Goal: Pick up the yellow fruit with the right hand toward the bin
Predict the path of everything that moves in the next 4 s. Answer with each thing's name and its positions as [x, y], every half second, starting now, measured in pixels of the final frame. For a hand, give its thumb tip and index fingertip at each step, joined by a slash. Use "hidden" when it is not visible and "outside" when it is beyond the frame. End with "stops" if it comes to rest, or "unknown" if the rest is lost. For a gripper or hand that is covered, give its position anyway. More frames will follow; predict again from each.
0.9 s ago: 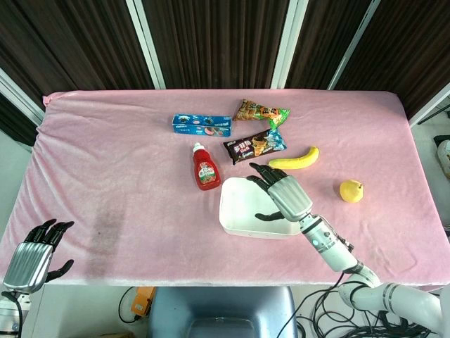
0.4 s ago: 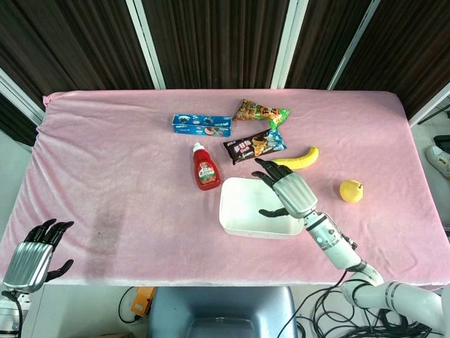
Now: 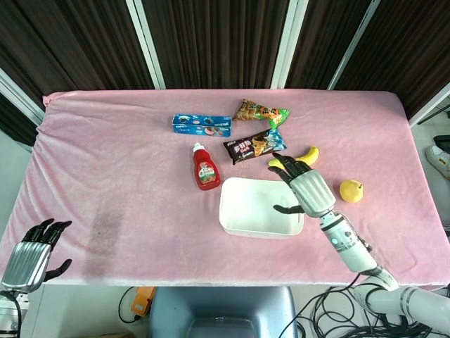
yellow pear: [351, 191] [351, 191] [351, 191] [351, 191] [351, 191] [351, 191] [351, 184] [329, 187] [298, 199]
right robot hand: [274, 206]/[268, 168] [330, 187]/[334, 148] [363, 196]/[368, 157] [356, 202]/[360, 166] [343, 203]/[348, 174] [338, 203]/[342, 181] [335, 189]/[341, 174] [313, 190]/[319, 178] [283, 204]/[286, 189]

